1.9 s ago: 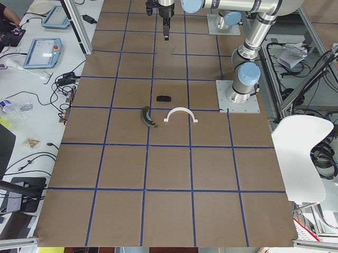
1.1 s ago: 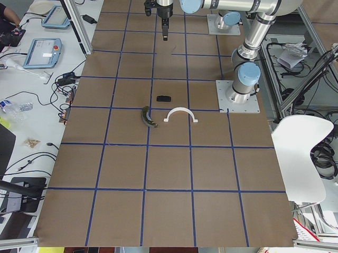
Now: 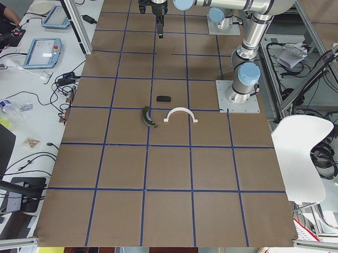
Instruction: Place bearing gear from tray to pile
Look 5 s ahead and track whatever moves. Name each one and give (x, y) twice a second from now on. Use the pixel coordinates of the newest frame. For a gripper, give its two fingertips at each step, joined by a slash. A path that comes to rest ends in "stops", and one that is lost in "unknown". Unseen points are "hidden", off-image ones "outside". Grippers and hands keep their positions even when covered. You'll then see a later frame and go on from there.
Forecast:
robot's right gripper: outside outside outside outside outside outside outside outside outside outside (149, 16)/(149, 14)

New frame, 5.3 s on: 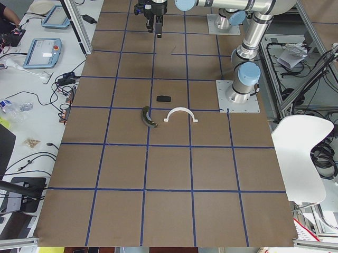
small black bearing gear: (151, 31) (155, 44) (159, 55) (159, 55) (159, 55) (159, 55) (159, 55) (159, 55) (159, 55) (155, 57) (150, 58)
robot's left gripper: (159, 38)/(160, 27) (159, 39)/(160, 27) (158, 42)/(158, 31) (155, 49)/(154, 38) (153, 52)/(153, 42) (156, 54)/(155, 45) (160, 58)/(160, 49) (160, 58)/(160, 51) (159, 58)/(159, 53) (157, 55)/(157, 53) (151, 59)/(151, 57)
robot's right gripper: (152, 32)/(152, 30) (158, 49)/(159, 47) (159, 53)/(161, 50) (152, 42)/(155, 34) (149, 16)/(150, 9) outside outside outside outside outside outside

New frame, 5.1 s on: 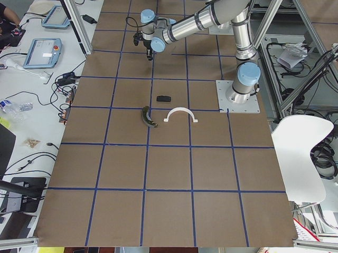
small black bearing gear: (150, 59) (151, 75) (153, 91) (156, 101) (160, 104) stops
robot's left gripper: (150, 60)/(151, 57) (148, 73)/(148, 70) (150, 91)/(151, 88) (160, 105)/(160, 102) (160, 107)/(161, 103) (156, 104)/(158, 93) (150, 82)/(153, 71) (154, 65)/(156, 54) (159, 51)/(162, 40) (165, 46)/(167, 36) (166, 46)/(168, 35)
robot's right gripper: outside outside outside outside outside (159, 2)/(159, 1) (159, 22)/(159, 20) (160, 42)/(160, 40) (163, 55)/(163, 53) (163, 60)/(164, 55) (159, 44)/(161, 37)

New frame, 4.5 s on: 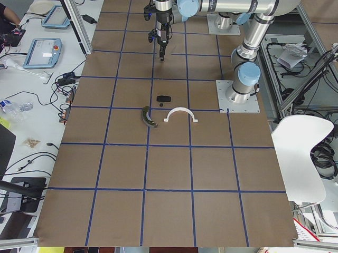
small black bearing gear: (162, 60) (162, 60) (162, 60) (162, 60) (162, 60) (162, 60) (162, 60) (162, 61) (160, 68) (158, 75) (158, 83)
robot's left gripper: (165, 46)/(167, 36) (166, 46)/(168, 35) (163, 48)/(166, 37) (159, 60)/(161, 50) (162, 64)/(164, 55) (163, 64)/(164, 55) (163, 64)/(164, 56) (163, 61)/(163, 58) (160, 59)/(160, 56) (157, 68)/(158, 65) (159, 87)/(160, 84)
robot's right gripper: (163, 60)/(164, 55) (159, 43)/(161, 36) (159, 12)/(159, 5) outside outside outside outside outside stops

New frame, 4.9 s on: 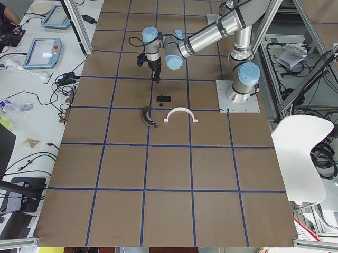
small black bearing gear: (157, 82) (163, 92) (169, 102) stops
robot's left gripper: (158, 84)/(159, 81) (164, 100)/(165, 97) (171, 104)/(172, 101) (170, 106)/(172, 100) (163, 100)/(167, 89) (157, 71)/(160, 61) (158, 41)/(160, 31) (159, 35)/(161, 25) (158, 38)/(160, 27) stops

